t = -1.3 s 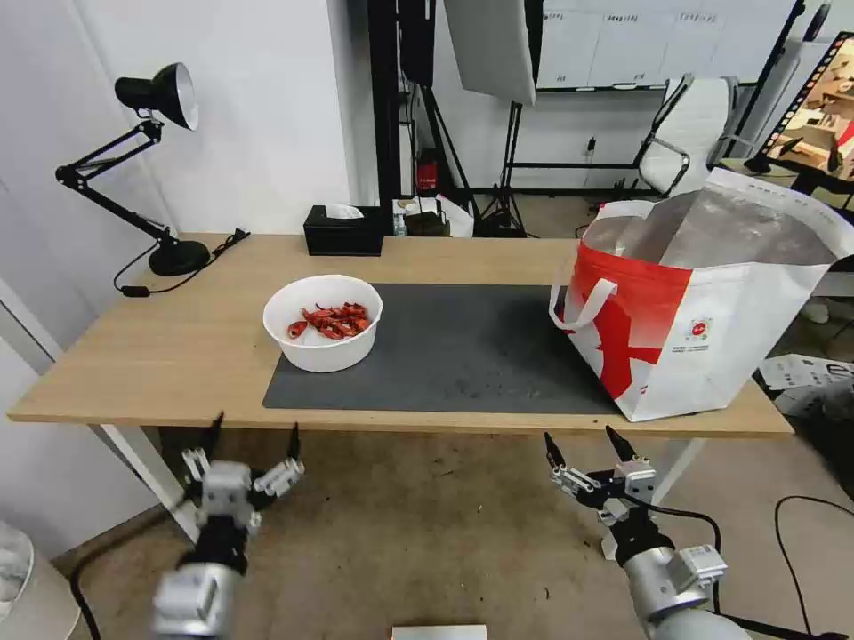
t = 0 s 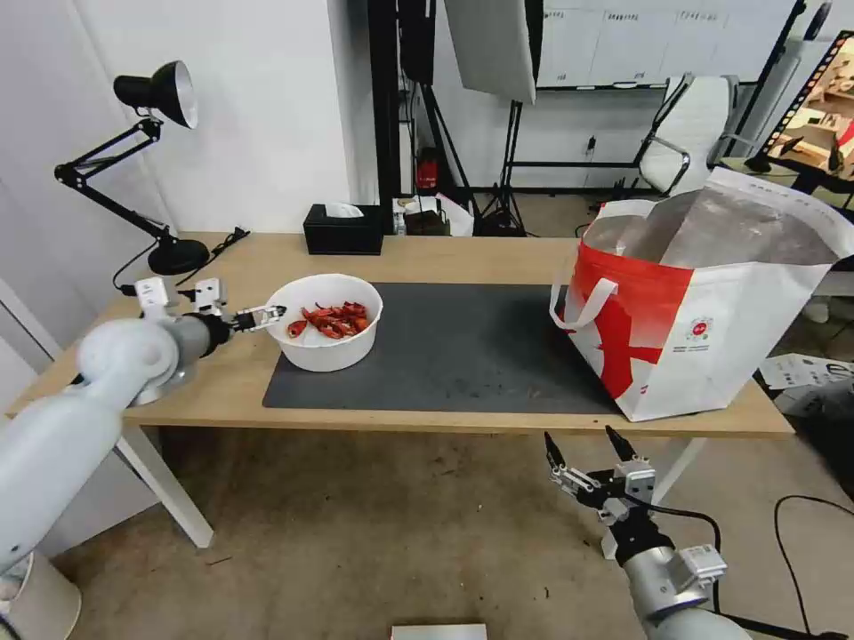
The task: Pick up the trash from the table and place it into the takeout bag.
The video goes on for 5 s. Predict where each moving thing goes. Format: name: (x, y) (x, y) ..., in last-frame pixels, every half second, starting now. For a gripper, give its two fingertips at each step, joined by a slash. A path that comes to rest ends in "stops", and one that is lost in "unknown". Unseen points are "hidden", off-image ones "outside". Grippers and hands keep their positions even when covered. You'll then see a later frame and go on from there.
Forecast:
white bowl of crayfish shells: (323, 323) (323, 323) (323, 323) (323, 326) (334, 288) (390, 231) (471, 180) (580, 139) (671, 158) (684, 193) (691, 243)
robot's left gripper: (240, 317)/(286, 306) (254, 320)/(294, 308) (269, 321)/(285, 316) (274, 324)/(274, 323) (270, 298)/(270, 298) (346, 191)/(346, 191) (413, 143)/(413, 143) (511, 96)/(511, 96) (608, 126)/(608, 126) (621, 138)/(621, 138) (635, 202)/(636, 202)

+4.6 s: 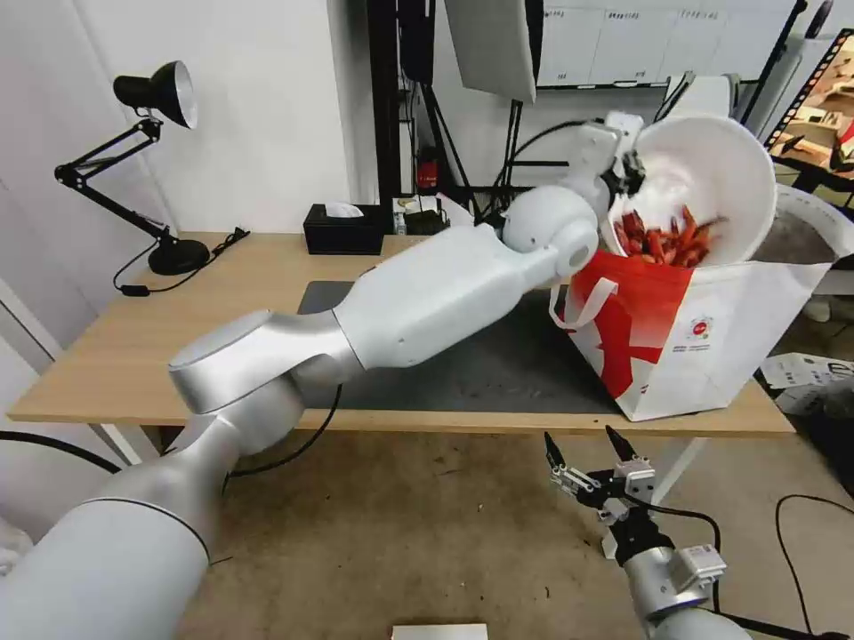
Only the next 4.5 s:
white bowl of crayfish shells: (687, 197) (693, 255) (659, 296) hidden hidden hidden hidden hidden hidden hidden
robot's left gripper: (635, 153)/(636, 153) (634, 213)/(634, 214) (641, 227)/(658, 233) (630, 201)/(688, 220) (531, 122)/(600, 148) (309, 237)/(374, 259) (204, 410)/(278, 412) (227, 438)/(298, 438) stops

